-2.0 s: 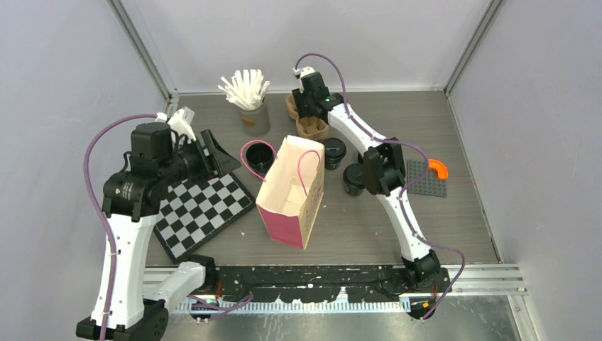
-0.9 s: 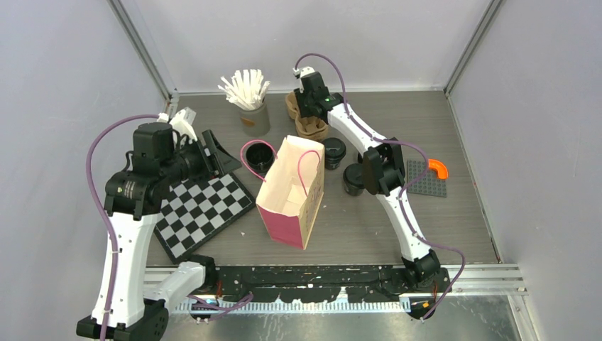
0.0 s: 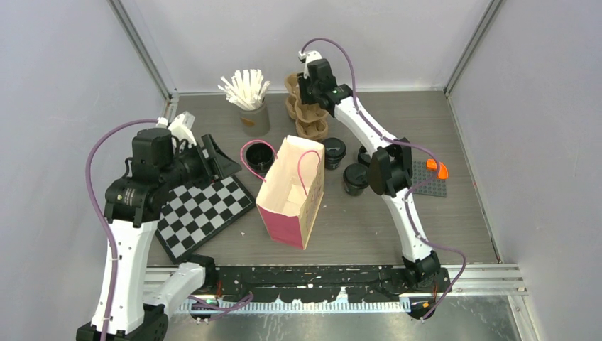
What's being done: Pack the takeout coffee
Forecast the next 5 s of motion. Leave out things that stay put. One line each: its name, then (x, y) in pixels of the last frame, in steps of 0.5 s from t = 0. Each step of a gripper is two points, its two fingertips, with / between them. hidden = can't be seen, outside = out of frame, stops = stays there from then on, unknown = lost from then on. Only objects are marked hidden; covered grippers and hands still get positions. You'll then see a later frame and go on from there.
brown pulp cup carrier: (307, 99) (315, 74) (311, 76) (294, 102) (283, 127) (270, 148) (287, 166) (293, 173) (290, 179) (289, 183) (286, 193)
robot's left gripper: (224, 172)/(239, 166) (223, 175)/(238, 169) (221, 163)/(239, 157) (232, 153)/(245, 147) (239, 158)/(247, 153) (244, 157)/(245, 156) (244, 168)/(244, 168) (244, 173)/(244, 173) (245, 174)/(245, 174) (243, 180)/(243, 180) (235, 184)/(236, 184)
robot's right gripper: (301, 96)/(308, 94) (310, 72)/(319, 71) (318, 64)/(328, 65) (284, 101)/(293, 104) (283, 121)/(291, 125) (267, 143)/(275, 147) (288, 164)/(298, 167) (289, 163)/(300, 165) (287, 173)/(297, 173) (286, 178)/(297, 178) (285, 188)/(296, 187)

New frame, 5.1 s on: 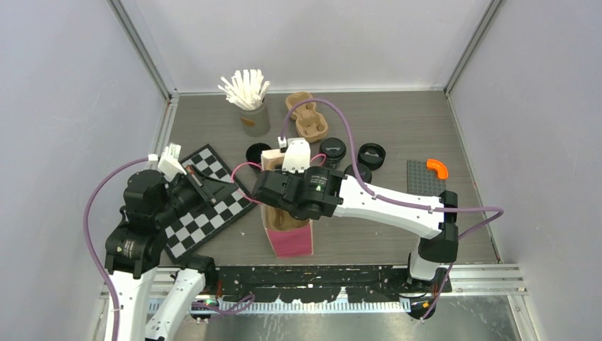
brown pulp cup carrier: (286, 195) (290, 205) (292, 208) (293, 209) (293, 209) (293, 209) (293, 209) (288, 211) (284, 216) stops
robot's left gripper: (236, 185)/(236, 185) (238, 188)/(239, 188) (239, 189)/(241, 188) (218, 171)/(235, 168) (254, 142)/(268, 146) (280, 142)/(292, 152) (290, 149)/(294, 155) (278, 149)/(278, 150) (263, 158)/(263, 158) (256, 161)/(256, 161) (258, 161)/(258, 161)
robot's right gripper: (284, 191)/(295, 191) (280, 193)/(297, 192) (261, 192)/(280, 189) (274, 196)/(293, 188) (337, 197)/(351, 183) (373, 193)/(389, 180) (399, 188)/(416, 180) (379, 186)/(400, 183) (336, 193)/(359, 193) (323, 198)/(343, 200) (324, 205)/(332, 206)

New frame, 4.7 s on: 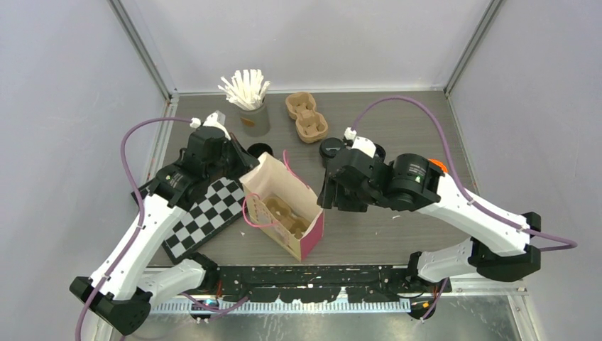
brown pulp cup carrier: (284, 218) (290, 216) (298, 213) (298, 209) (297, 207) (299, 208) (296, 213) stops
paper bag with pink handles: (282, 206) (287, 205) (294, 201) (294, 198) (293, 198) (295, 199) (292, 203) (286, 205) stops
black lidded coffee cup: hidden hidden (357, 179) (357, 179) (357, 179) (357, 179) (357, 180) (358, 181) (365, 185) (370, 190) (374, 197)
robot's left gripper: (257, 161)/(257, 161) (258, 161)/(259, 161) (250, 163)/(260, 160) (252, 169)/(267, 168) (249, 167)/(265, 168) (259, 173)/(260, 173) (254, 180)/(254, 180) (243, 183)/(254, 183) (241, 183)/(257, 183) stops
robot's right gripper: (320, 201)/(339, 203) (328, 203)/(330, 204) (337, 186)/(337, 186) (330, 176)/(344, 176) (342, 150)/(369, 152) (356, 162)/(381, 161) (349, 170)/(373, 164) (348, 172)/(371, 164) (348, 176)/(370, 167) (350, 181)/(367, 171) (361, 193)/(374, 184)

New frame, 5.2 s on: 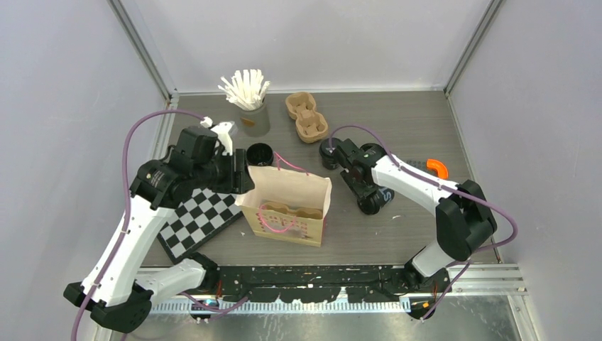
black lidded coffee cup: (375, 200) (373, 201) (356, 195) (352, 193) (347, 203) (345, 209) (345, 208) (348, 206) (353, 204) (361, 200) (362, 198)
robot's left gripper: (237, 184)/(253, 185) (236, 184)/(252, 185) (236, 184)/(252, 185) (237, 182)/(253, 183) (237, 183)/(253, 184) (239, 183)/(252, 184) (240, 185)/(241, 185) (238, 189)/(238, 189) stops
robot's right gripper: (366, 196)/(376, 189) (368, 196)/(373, 193) (356, 186)/(361, 186) (360, 184)/(367, 187) (364, 178)/(380, 182) (344, 190)/(363, 187) (333, 203)/(351, 198) (335, 204)/(349, 199) (344, 201)/(352, 198) (351, 197)/(363, 194) (353, 196)/(364, 192)

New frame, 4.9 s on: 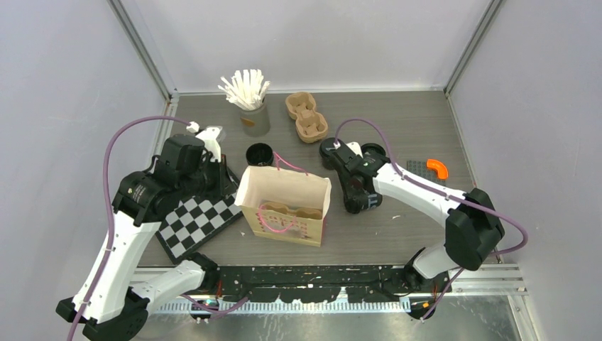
black lidded coffee cup: (363, 199) (359, 195) (352, 190) (351, 190) (352, 193) (352, 193) (352, 193) (352, 193) (353, 192) (354, 180) (354, 154)
robot's left gripper: (233, 188)/(235, 188) (234, 185)/(235, 185) (237, 181)/(239, 181) (239, 178)/(241, 178) (239, 177)/(243, 177) (240, 177)/(252, 178) (239, 179)/(252, 180) (236, 180)/(249, 181) stops
robot's right gripper: (353, 196)/(365, 192) (358, 192)/(364, 190) (359, 178)/(364, 179) (360, 186)/(363, 188) (362, 188)/(372, 193) (351, 180)/(372, 180) (344, 191)/(366, 182) (343, 193)/(364, 181) (344, 194)/(364, 181) (349, 186)/(370, 175) (353, 147)/(378, 136)

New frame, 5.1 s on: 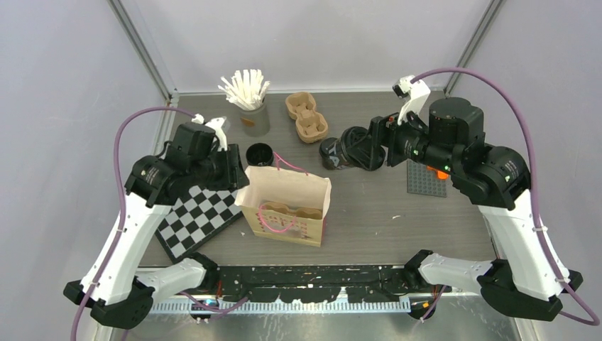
brown pulp cup carrier: (292, 215) (292, 215) (292, 215) (292, 215) (292, 215) (295, 212) (300, 204) (304, 201) stops
paper bag with pink handles: (285, 205) (285, 205) (285, 205) (285, 205) (286, 205) (292, 202) (298, 196) (300, 197) (299, 204) stops
black lidded coffee cup: (354, 150) (316, 169) (306, 184) (285, 192) (290, 183) (304, 192) (308, 197) (311, 201) stops
robot's left gripper: (234, 182)/(248, 181) (241, 178)/(252, 176) (257, 182)/(260, 181) (251, 168)/(258, 166) (240, 179)/(250, 176) (261, 171)/(262, 171) (277, 160)/(277, 160) (250, 179)/(262, 181) (247, 194)/(260, 196) (253, 196)/(260, 197) (262, 205)/(262, 205)
robot's right gripper: (350, 149)/(373, 138) (318, 168)/(335, 156) (311, 183)/(324, 167) (283, 194)/(298, 174) (286, 190)/(299, 165) (304, 198)/(312, 169) (311, 198)/(318, 169) (313, 228)/(313, 199) stops

